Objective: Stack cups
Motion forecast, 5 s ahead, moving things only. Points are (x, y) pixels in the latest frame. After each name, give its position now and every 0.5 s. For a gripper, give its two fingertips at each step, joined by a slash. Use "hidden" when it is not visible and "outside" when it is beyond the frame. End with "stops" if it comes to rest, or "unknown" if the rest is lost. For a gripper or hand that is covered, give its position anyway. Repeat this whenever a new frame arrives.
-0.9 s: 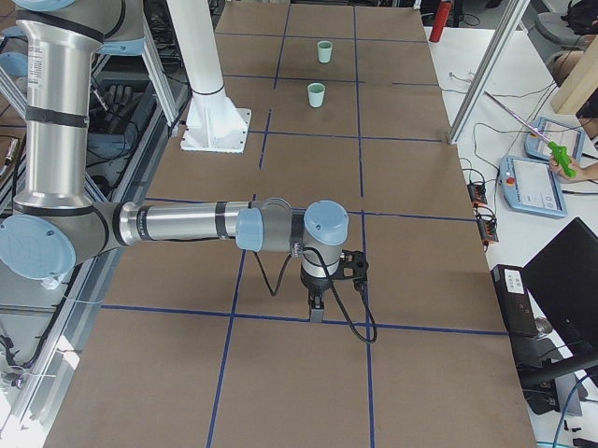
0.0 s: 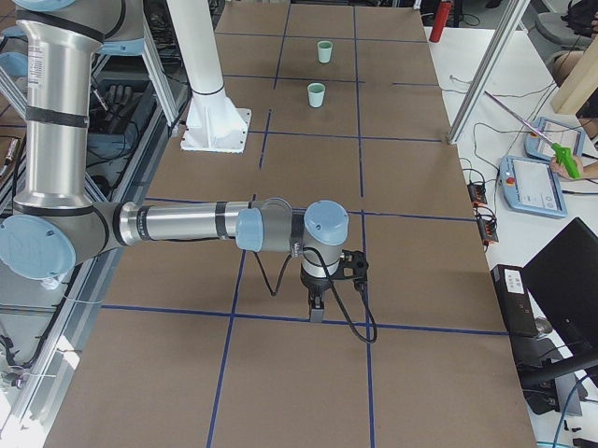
robot's left gripper: outside outside/(336, 5) (324, 22)/(325, 29) (323, 35)/(323, 43) (322, 42)/(322, 49) (321, 46)/(320, 52) (321, 49)/(321, 49) (322, 36)/(322, 36) (323, 26)/(324, 26) (316, 43)/(316, 43) (312, 62)/(312, 62)

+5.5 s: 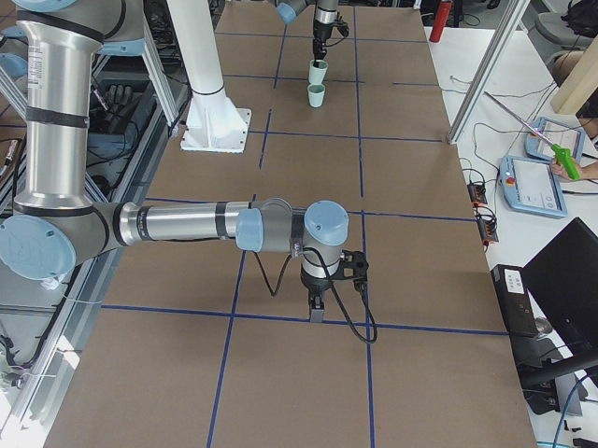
pale green cup: (318, 72) (319, 74) (319, 76) (318, 81) (317, 86) (316, 91) stops
robot's left gripper: (313, 69)/(313, 69) (315, 73)/(315, 73) (315, 73)/(315, 73) (316, 75)/(316, 75) (316, 73)/(318, 77) (321, 57)/(325, 64) (342, 34)/(341, 42) (353, 2)/(348, 11) outside outside/(332, 2) outside/(333, 3)

